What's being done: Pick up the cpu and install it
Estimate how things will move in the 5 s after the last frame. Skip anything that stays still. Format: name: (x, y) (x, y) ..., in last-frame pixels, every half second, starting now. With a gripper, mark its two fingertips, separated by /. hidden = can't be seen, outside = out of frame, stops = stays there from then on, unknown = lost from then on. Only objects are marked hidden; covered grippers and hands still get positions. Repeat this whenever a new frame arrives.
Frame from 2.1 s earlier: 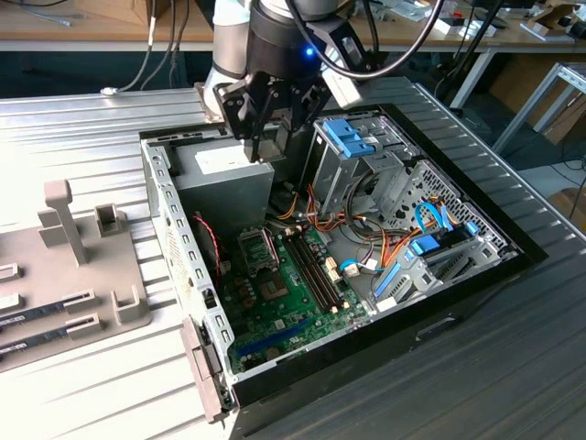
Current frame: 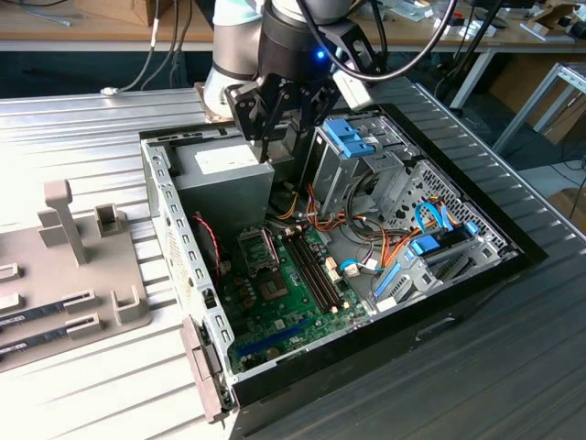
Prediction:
square CPU chip: (278, 159) (281, 159) (284, 159) (285, 159) (287, 159) (289, 160) (291, 160) (293, 161) (295, 161) (297, 166) (299, 171)
gripper: (287, 150)/(261, 156) (289, 150)/(263, 156) (291, 150)/(265, 156) (293, 150)/(267, 157) (294, 151)/(268, 157) (296, 151)/(270, 157) (298, 151)/(273, 157) (299, 151)/(274, 157) (303, 152)/(278, 158) (306, 155)/(280, 161) (308, 158)/(283, 164)

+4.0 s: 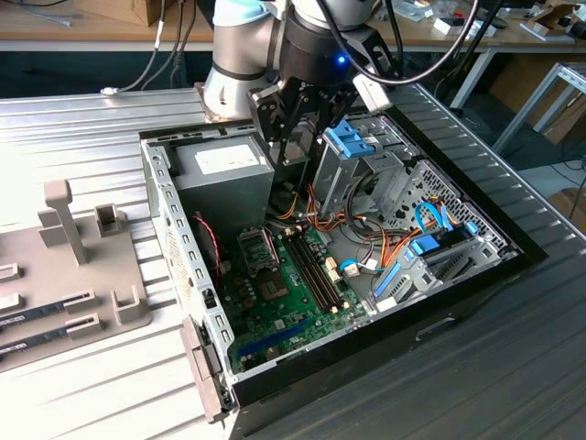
square CPU chip: (295, 161) (297, 166) (299, 171) (301, 176) (304, 181) (306, 185) (309, 190) (314, 196) (321, 203) (329, 210) (336, 216)
gripper: (303, 152)/(278, 158) (306, 155)/(280, 161) (308, 158)/(283, 164) (308, 160)/(283, 166) (311, 172)/(286, 179) (313, 176)/(288, 183) (316, 182)/(291, 189) (322, 188)/(297, 195) (330, 198)/(305, 206) (336, 207)/(312, 215) (343, 212)/(318, 220)

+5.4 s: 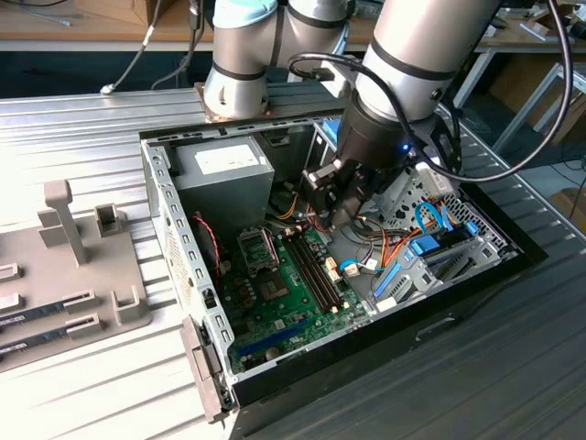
square CPU chip: (342, 222) (345, 229) (346, 234) (346, 237) (345, 237) (344, 238) (343, 239) (342, 239) (339, 240) stops
gripper: (347, 214)/(323, 222) (349, 219)/(326, 227) (351, 227)/(328, 235) (351, 227)/(328, 236) (350, 227)/(327, 236) (349, 228)/(326, 237) (348, 229)/(324, 238) (346, 229)/(323, 238) (345, 230)/(321, 239) stops

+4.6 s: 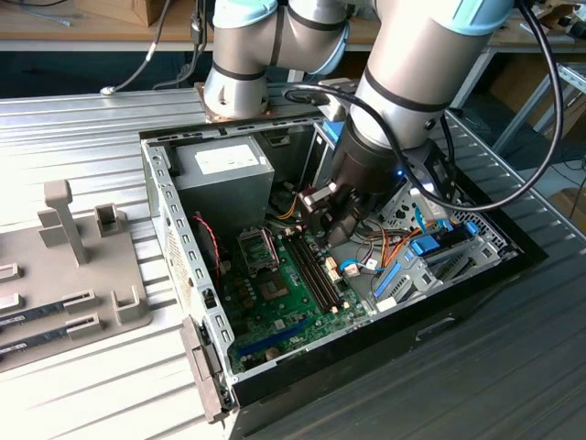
square CPU chip: (337, 241) (336, 242) (335, 242) (330, 245) (317, 252) (299, 263) (294, 265) (289, 266) (283, 267) (278, 269) (276, 274)
gripper: (343, 231)/(319, 240) (342, 232)/(318, 241) (341, 233)/(317, 241) (334, 236)/(310, 244) (326, 241)/(302, 249) (305, 252)/(280, 261) (298, 256)/(274, 265) (292, 252)/(268, 261) (289, 252)/(265, 261) (284, 258)/(261, 267) (282, 265)/(259, 273)

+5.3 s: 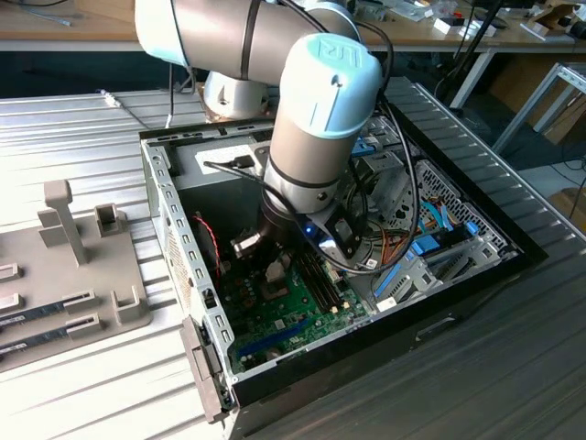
square CPU chip: (276, 278) (276, 281) (276, 283) (276, 285) (276, 289) stops
gripper: (283, 269)/(260, 277) (284, 272)/(261, 280) (284, 273)/(260, 281) (284, 276)/(260, 284) (285, 281)/(261, 289) stops

